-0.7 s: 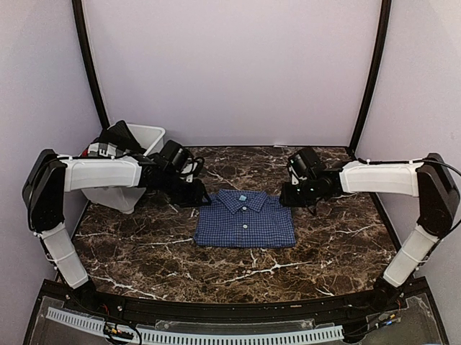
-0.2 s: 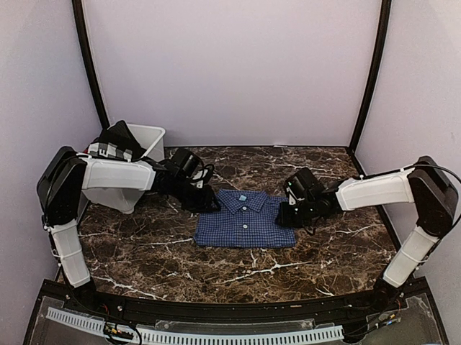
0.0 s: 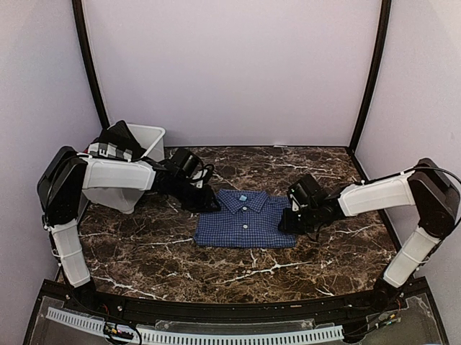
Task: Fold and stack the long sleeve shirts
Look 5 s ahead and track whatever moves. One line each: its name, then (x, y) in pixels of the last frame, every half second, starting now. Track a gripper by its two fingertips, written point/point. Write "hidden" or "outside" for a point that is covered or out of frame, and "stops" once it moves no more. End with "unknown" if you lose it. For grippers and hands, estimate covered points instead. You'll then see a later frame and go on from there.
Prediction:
blue checked shirt: (245, 220) (245, 220) (246, 220) (262, 218) (281, 216) (282, 216) (290, 219) (321, 227) (344, 231) stops
robot's left gripper: (213, 210)/(220, 209) (207, 207)/(214, 206) (201, 204)/(207, 203) (196, 209)/(203, 208) (196, 208)/(202, 206) (196, 208)/(202, 206) (196, 206)/(202, 205) (196, 207)/(203, 206) (197, 207)/(203, 206) (196, 205)/(203, 204) (191, 194)/(208, 190)
robot's right gripper: (279, 227)/(285, 228) (280, 209)/(289, 210) (284, 218)/(292, 219) (305, 217)/(305, 217) (308, 199)/(321, 202) (255, 200)/(267, 203) (265, 210)/(276, 214) (308, 224)/(318, 231) (324, 218)/(333, 226) (326, 216)/(339, 224) (296, 188)/(316, 194)

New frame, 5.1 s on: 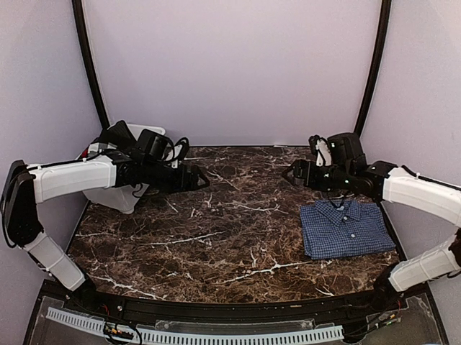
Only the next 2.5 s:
robot's left gripper: (188, 187)/(209, 183) (180, 166)/(202, 162) (174, 158)/(197, 154) (165, 154)/(190, 147) (159, 154)/(185, 148) (159, 153)/(185, 149)
robot's right gripper: (283, 174)/(304, 179) (277, 144)/(301, 149) (289, 139)/(316, 147) (293, 134)/(318, 142) (293, 138)/(318, 144) (292, 140)/(318, 145)

